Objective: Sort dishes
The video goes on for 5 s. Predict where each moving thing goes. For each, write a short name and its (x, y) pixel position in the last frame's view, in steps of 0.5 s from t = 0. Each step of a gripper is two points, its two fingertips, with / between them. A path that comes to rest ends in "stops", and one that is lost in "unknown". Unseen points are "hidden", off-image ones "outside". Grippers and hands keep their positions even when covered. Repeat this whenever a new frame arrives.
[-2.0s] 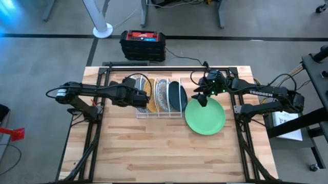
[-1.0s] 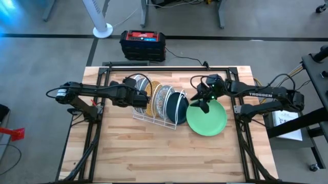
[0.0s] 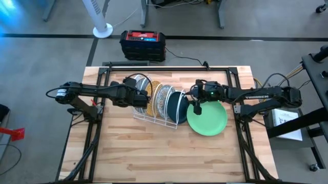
green plate: (207, 117) (207, 117) (208, 117) (209, 117) (214, 118) stops
floral patterned plate: (166, 101) (166, 101) (166, 102) (168, 103) (177, 107) (181, 109) stops
robot's right gripper: (183, 101)/(184, 95) (180, 96)/(181, 92) (179, 91)/(180, 91) (180, 94)/(181, 92) (181, 96)/(182, 92) (185, 97)/(186, 92) (190, 98)/(191, 94) (192, 101)/(194, 96) (195, 102)/(197, 97) (194, 102)/(196, 97) (192, 101)/(194, 96)

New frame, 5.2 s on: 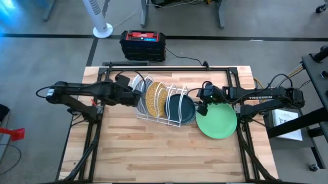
robot's left gripper: (126, 85)/(130, 87) (133, 94)/(136, 96) (134, 96)/(137, 98) (132, 92)/(135, 94) (129, 85)/(132, 87) (128, 86)/(131, 88) (127, 88)/(130, 89) (124, 78)/(128, 79) (128, 80)/(132, 81) (127, 80)/(134, 82) (130, 84)/(136, 87)
robot's right gripper: (194, 102)/(196, 97) (194, 114)/(194, 109) (191, 121)/(191, 115) (190, 120)/(190, 115) (193, 98)/(194, 95) (189, 98)/(190, 94) (185, 95)/(186, 89) (181, 94)/(182, 90) stops

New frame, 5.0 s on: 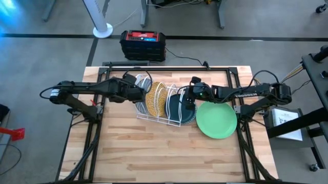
yellow patterned plate: (157, 100) (156, 99) (156, 99) (154, 98) (150, 96) (147, 94) (145, 93) stops
blue striped plate: (147, 96) (146, 96) (145, 96) (144, 95) (139, 93) (137, 91) stops
white plate: (140, 92) (140, 92) (140, 92) (139, 91) (135, 90) (132, 89) stops
white wire dish rack: (162, 102) (162, 101) (161, 101) (159, 100) (154, 98) (151, 96) (149, 95) (149, 95) (149, 96) stops
robot's left gripper: (129, 84)/(136, 87) (133, 86)/(136, 88) (134, 86)/(135, 87) (133, 85)/(133, 85) (128, 83)/(129, 84) (124, 83)/(125, 83) stops
robot's right gripper: (181, 93)/(182, 90) (181, 92)/(181, 90) (180, 92)/(180, 92) (178, 91)/(178, 91) (172, 90)/(172, 90) (167, 89)/(167, 89) (166, 86)/(166, 86) (166, 88)/(166, 88) stops

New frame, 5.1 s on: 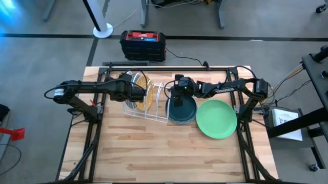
robot's left gripper: (123, 83)/(124, 83) (123, 83)/(124, 84) (123, 84)/(124, 84) (121, 83)/(125, 84) (122, 84)/(127, 85) (123, 84)/(127, 86) (128, 78)/(132, 80) (138, 87)/(142, 91) (143, 91)/(146, 94) (145, 93)/(149, 97) (146, 96)/(149, 100)
robot's right gripper: (167, 90)/(167, 90) (167, 91)/(167, 90) (167, 92)/(167, 89) (171, 94)/(171, 89) (175, 94)/(175, 88) (178, 95)/(178, 89) (186, 96)/(187, 90) (191, 96)/(193, 90) (190, 96)/(193, 92) (190, 97)/(193, 93) (191, 96)/(191, 95)

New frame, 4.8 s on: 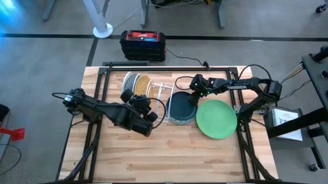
green plate: (216, 119) (217, 119) (218, 127) stops
dark teal plate: (182, 106) (183, 105) (187, 99) (189, 85) (181, 79) (171, 83) (167, 89) (165, 94) (165, 97) (165, 97) (167, 94)
robot's left gripper: (146, 96)/(150, 99) (146, 96)/(149, 100) (146, 97)/(150, 100) (149, 106)/(153, 110) (148, 109)/(152, 114) stops
robot's right gripper: (190, 96)/(192, 94) (192, 94)/(192, 94) (195, 88)/(195, 88) (200, 72)/(200, 72) (194, 60)/(194, 60) (178, 67)/(178, 67) (170, 73)/(170, 73) (167, 78)/(167, 78) (165, 81)/(165, 81) stops

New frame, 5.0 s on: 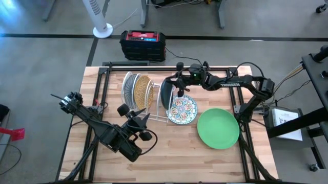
dark teal plate: (167, 94) (167, 95) (166, 100) stops
robot's right gripper: (166, 81)/(165, 78) (166, 81)/(166, 77) (169, 81)/(169, 76) (183, 79)/(184, 74) (189, 91)/(191, 87) (189, 95)/(191, 92) (189, 97)/(192, 93) (190, 101)/(193, 97) (189, 100)/(190, 99) (190, 99)/(190, 99) (193, 99)/(193, 99)

